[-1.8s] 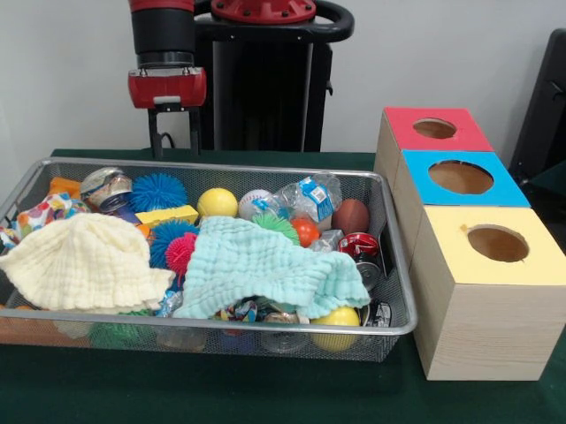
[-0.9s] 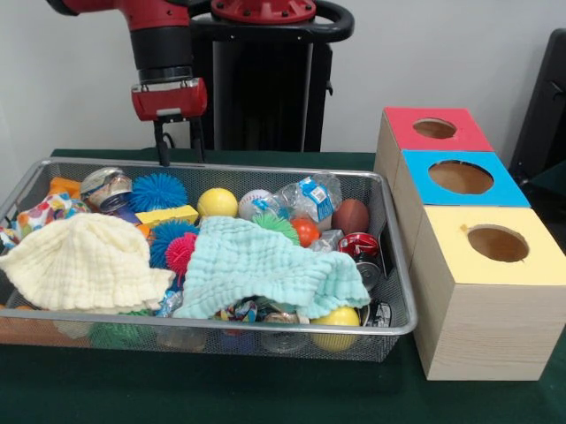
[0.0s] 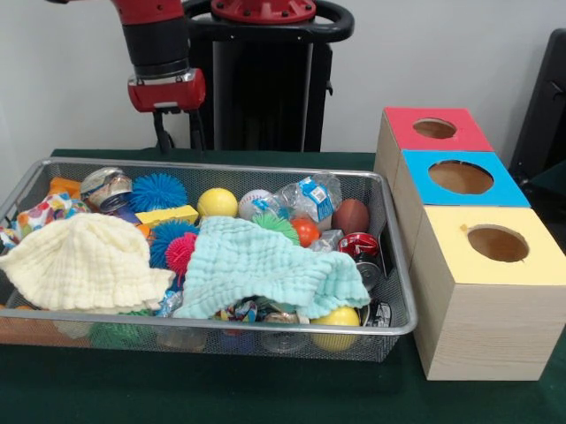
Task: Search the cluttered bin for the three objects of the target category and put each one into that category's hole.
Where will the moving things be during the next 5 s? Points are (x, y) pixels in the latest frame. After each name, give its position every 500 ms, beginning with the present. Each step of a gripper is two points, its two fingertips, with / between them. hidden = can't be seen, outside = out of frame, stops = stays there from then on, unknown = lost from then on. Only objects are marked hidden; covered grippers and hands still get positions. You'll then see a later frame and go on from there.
gripper: (196, 149)/(170, 151) (200, 139)/(174, 140) (201, 153)/(175, 155) (194, 168)/(169, 171) (191, 174)/(166, 177) (197, 174)/(171, 178) (197, 180)/(171, 185) (181, 186)/(156, 191) (171, 186)/(146, 190) (173, 196)/(146, 201) (176, 207)/(149, 212)

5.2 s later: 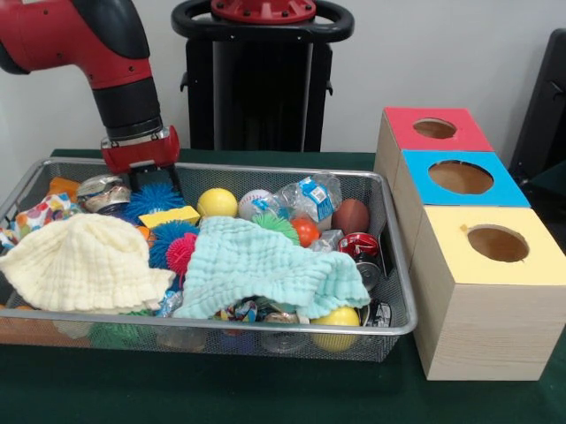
blue spiky toy with eyes: (154, 204) (154, 203) (150, 204) (145, 204) (142, 202) (146, 203) (152, 205) (174, 198) (196, 192) (198, 193) (188, 195)
gripper: (176, 208)/(149, 213) (162, 210)/(162, 210) (162, 210)/(162, 210) (147, 205)/(147, 205) (142, 199)/(142, 199) (147, 197)/(147, 197) (148, 194)/(148, 194) (170, 184)/(170, 184) (196, 173)/(196, 173) (200, 174)/(200, 174) (186, 179)/(186, 179)

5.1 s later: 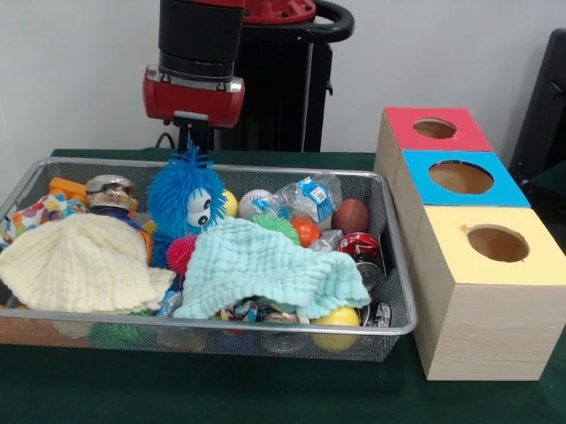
blue spiky toy with eyes: (186, 195) (165, 207) (123, 226) (116, 224) (118, 229) (114, 246) (132, 270) (172, 280) (180, 278) stops
gripper: (185, 179)/(185, 179) (171, 184)/(171, 184) (117, 213)/(117, 213) (107, 211)/(107, 211) (120, 215)/(120, 215) (113, 234)/(113, 234) (121, 248)/(84, 247) (120, 247)/(81, 246) (78, 174)/(38, 172) (54, 125)/(17, 121) (100, 137)/(62, 134)

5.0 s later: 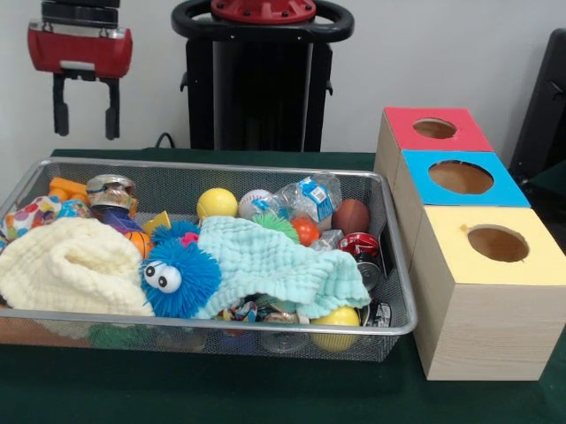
gripper: (97, 136)/(59, 133) (130, 150)/(93, 149) (133, 174)/(97, 175) (146, 188)/(112, 190) (125, 190)/(92, 192) (98, 173)/(67, 175) (124, 167)/(93, 170) (161, 177)/(130, 181) (172, 181)/(142, 186) (148, 178)/(119, 183) (138, 176)/(109, 182)

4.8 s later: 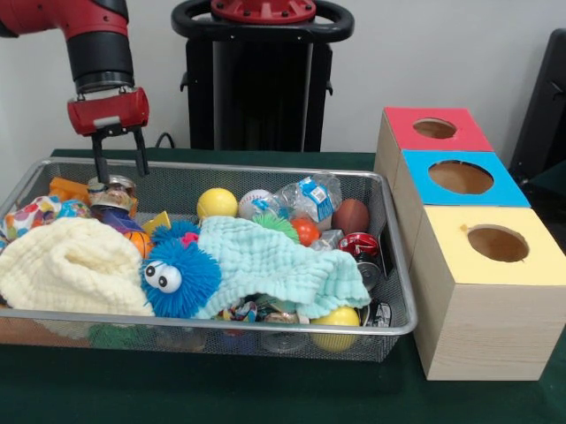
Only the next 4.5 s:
gripper: (139, 176)/(109, 182) (139, 176)/(109, 182) (136, 176)/(108, 183) (138, 174)/(111, 182) (139, 173)/(112, 182) (119, 163)/(90, 172) (108, 157)/(79, 166) (129, 168)/(100, 177) (154, 180)/(126, 190) (156, 179)/(130, 190)

